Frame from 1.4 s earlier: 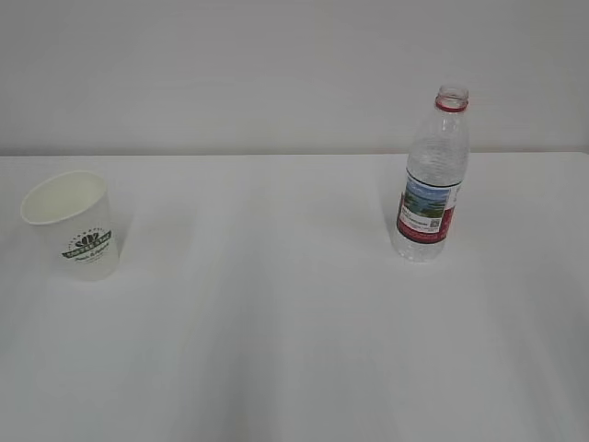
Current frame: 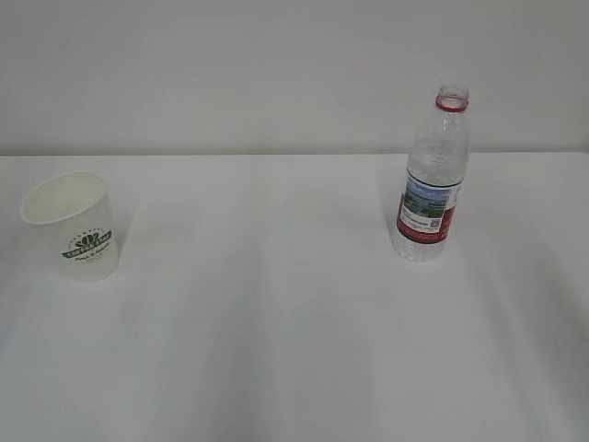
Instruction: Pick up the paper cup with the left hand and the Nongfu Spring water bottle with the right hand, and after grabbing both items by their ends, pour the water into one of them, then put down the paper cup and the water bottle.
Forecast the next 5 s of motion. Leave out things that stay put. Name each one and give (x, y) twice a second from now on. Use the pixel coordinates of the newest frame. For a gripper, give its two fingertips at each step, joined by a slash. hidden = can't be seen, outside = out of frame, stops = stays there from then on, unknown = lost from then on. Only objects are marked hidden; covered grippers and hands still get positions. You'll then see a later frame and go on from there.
robot's left gripper: outside outside outside outside outside outside outside/(28, 255) outside/(8, 297) outside/(33, 292) outside/(43, 313) (8, 326)/(53, 330)
robot's right gripper: outside outside outside (568, 106)/outside (547, 128)/outside (547, 155)/outside (549, 218)/outside (536, 278)/(587, 271) (503, 339)/(550, 328) (500, 340)/(546, 328) (496, 321)/(541, 309)

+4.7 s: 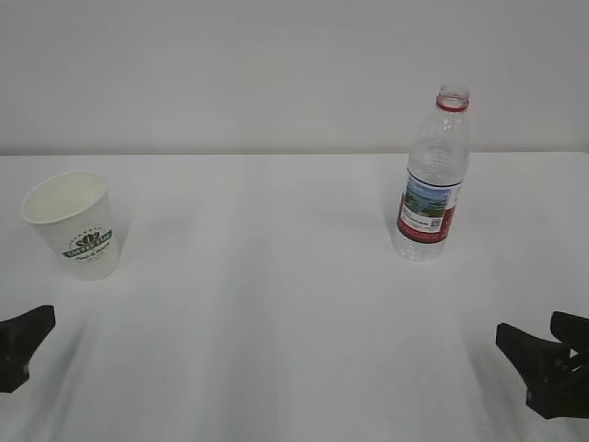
robot's left gripper: (3, 310)/(49, 314) (9, 325)/(55, 330) (27, 328)/(67, 335) (35, 329)/(73, 339) (27, 323)/(81, 338) (26, 323)/(79, 336) (28, 324)/(78, 336) (18, 322)/(69, 331) (14, 321)/(64, 329) stops
robot's right gripper: (500, 340)/(546, 328) (497, 310)/(543, 299) (494, 289)/(541, 279) (474, 286)/(518, 266) (464, 292)/(512, 265) (468, 286)/(517, 266) (482, 273)/(533, 258) (474, 241)/(525, 228) (466, 230)/(515, 217) (459, 219)/(507, 205) (435, 227)/(484, 206)

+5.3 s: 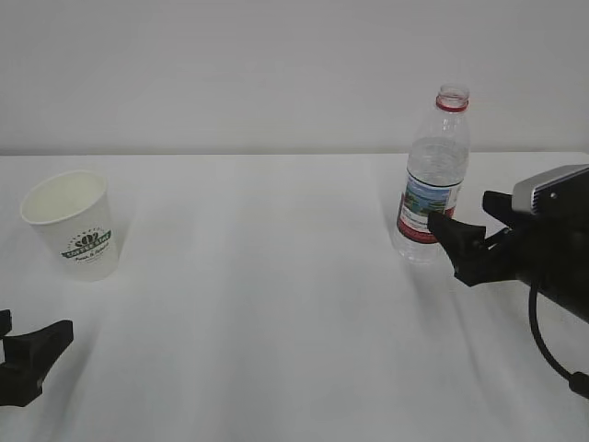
clear water bottle with red label: (433, 179) (433, 179) (433, 177) (434, 175) (434, 175) (434, 174) (433, 173) (430, 174) (432, 169) (442, 161) (463, 176)
robot's right gripper: (431, 224)/(480, 204) (424, 214)/(471, 198) (413, 209)/(458, 195) (403, 189)/(446, 174) (400, 185)/(442, 169) (397, 196)/(435, 182) (389, 194)/(421, 180) (389, 194)/(416, 182) (388, 195)/(415, 182) (399, 185)/(427, 171) (414, 203)/(443, 186)

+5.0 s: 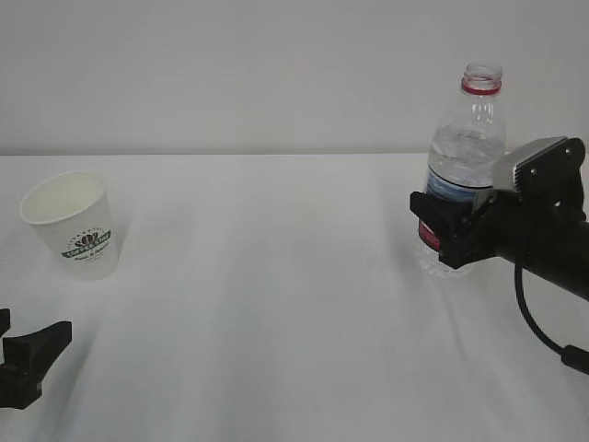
clear water bottle with red label: (461, 176) (487, 181) (500, 188) stops
robot's left gripper: (12, 320)/(63, 330) (13, 320)/(63, 330) (13, 320)/(63, 330) (10, 319)/(69, 331) (16, 289)/(76, 297) (29, 281)/(80, 289) (28, 266)/(69, 274) (27, 247)/(68, 256) (31, 241)/(71, 252) (33, 230)/(74, 242) (46, 226)/(91, 237)
robot's right gripper: (412, 202)/(442, 185) (429, 210)/(461, 191) (437, 223)/(470, 201) stops

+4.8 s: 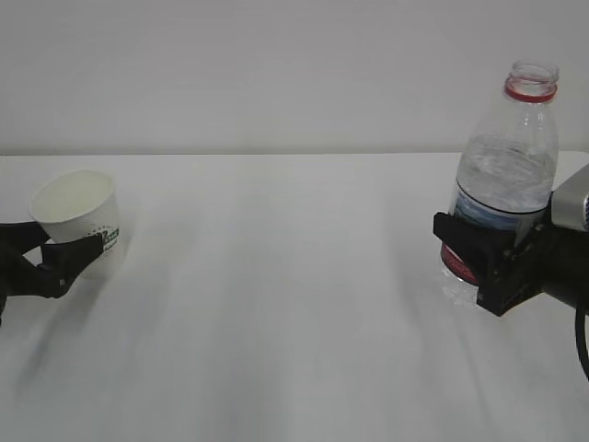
white paper cup with green logo: (80, 223) (82, 221) (84, 220) (85, 219) (85, 218) (89, 218) (92, 214) (72, 219) (50, 221) (43, 227) (59, 242)
robot's left gripper: (50, 229)/(94, 242) (44, 224)/(90, 235) (62, 221)/(106, 233) (77, 240)/(119, 250) (77, 223)/(119, 233) (87, 226)/(121, 235) (90, 222)/(123, 233) (76, 227)/(112, 239) (51, 230)/(90, 243) (46, 235)/(85, 251) (68, 249)/(102, 271)

